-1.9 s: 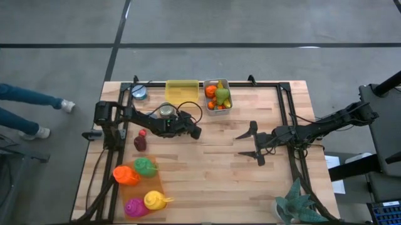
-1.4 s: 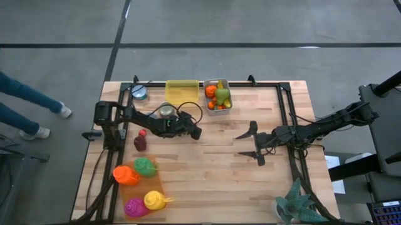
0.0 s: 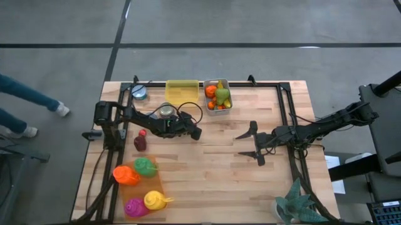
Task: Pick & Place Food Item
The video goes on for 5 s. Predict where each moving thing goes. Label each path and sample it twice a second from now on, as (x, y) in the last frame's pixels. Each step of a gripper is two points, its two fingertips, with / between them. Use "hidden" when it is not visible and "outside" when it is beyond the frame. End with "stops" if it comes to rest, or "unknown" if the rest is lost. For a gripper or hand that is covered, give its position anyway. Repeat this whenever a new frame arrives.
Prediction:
small red round fruit: hidden hidden hidden hidden hidden (211, 94) (212, 95) hidden (211, 106) stops
robot's left gripper: (191, 124)/(196, 127) (191, 124)/(196, 127) (191, 124)/(196, 127) (196, 121)/(201, 125) (206, 110)/(211, 115) (209, 92)/(215, 96) (215, 93)/(220, 97) (213, 98)/(218, 103) (214, 101)/(219, 106) (202, 108)/(210, 118) (181, 118)/(191, 128)

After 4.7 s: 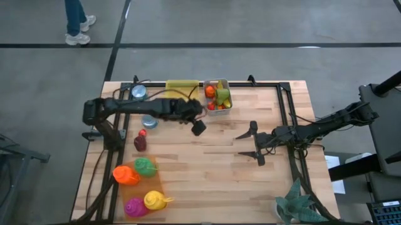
robot's left gripper: (194, 112)/(202, 123) (174, 122)/(186, 131) (151, 121)/(164, 128) (141, 123)/(150, 132) (137, 128)/(145, 137) (139, 131)/(146, 140) (139, 132)/(146, 141) (140, 130)/(147, 139) (142, 131)/(148, 138) (139, 133)/(145, 139) (140, 133)/(144, 138)

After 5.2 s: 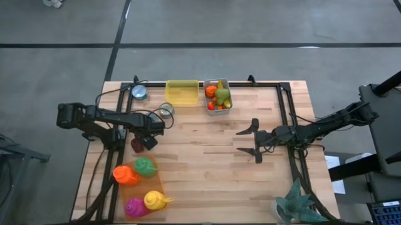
robot's left gripper: (140, 133)/(144, 138) (143, 132)/(148, 137) (150, 131)/(154, 136) (162, 130)/(166, 135) (169, 131)/(172, 134) (173, 132)/(174, 134) (170, 130)/(175, 136) (170, 129)/(176, 139) (169, 129)/(176, 139) (171, 130)/(174, 135) (172, 131)/(173, 134)

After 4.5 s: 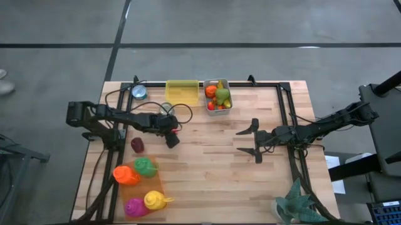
red strawberry: (175, 130) (177, 129) (178, 128) (178, 128) (179, 128) (179, 128) (179, 127) (179, 127) (181, 125) (191, 118) (201, 107)
robot's left gripper: (171, 130)/(174, 135) (172, 131)/(173, 134) (173, 130)/(176, 135) (175, 126)/(180, 136) (175, 122)/(181, 133) (176, 123)/(181, 134) (176, 124)/(181, 132) (177, 125)/(181, 132) (179, 123)/(183, 130) (188, 118)/(192, 125) (199, 103)/(204, 110)

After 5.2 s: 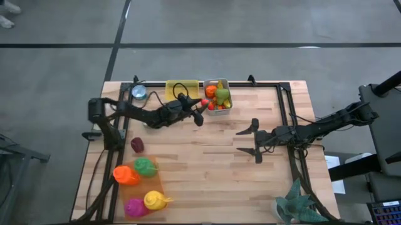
red strawberry: (205, 102) (210, 102) (214, 102) (215, 104) (217, 107) stops
robot's left gripper: (202, 100)/(207, 106) (214, 101)/(219, 108) (212, 101)/(217, 107) (212, 100)/(218, 108) (210, 100)/(217, 108) (197, 103)/(204, 113) (171, 115)/(180, 124) (154, 120)/(164, 126) (148, 121)/(157, 129) (136, 127)/(148, 130) (134, 136)/(146, 139)

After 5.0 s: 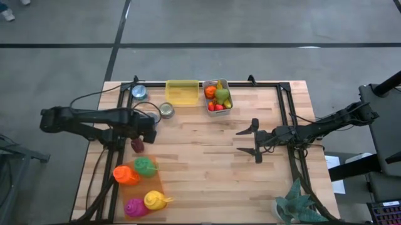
dark purple grapes: (137, 145) (137, 145) (142, 146) (159, 141) (157, 141) (157, 141) (159, 141) (172, 137) (188, 121) (204, 106) (214, 100)
robot's left gripper: (134, 136)/(146, 139) (133, 139)/(146, 141) (142, 140)/(154, 141) (151, 133)/(163, 136) (150, 138)/(162, 142) (155, 136)/(166, 142) (159, 137)/(166, 141) (171, 133)/(178, 138) (195, 109)/(202, 114) (206, 95)/(212, 101) (219, 95)/(225, 100)

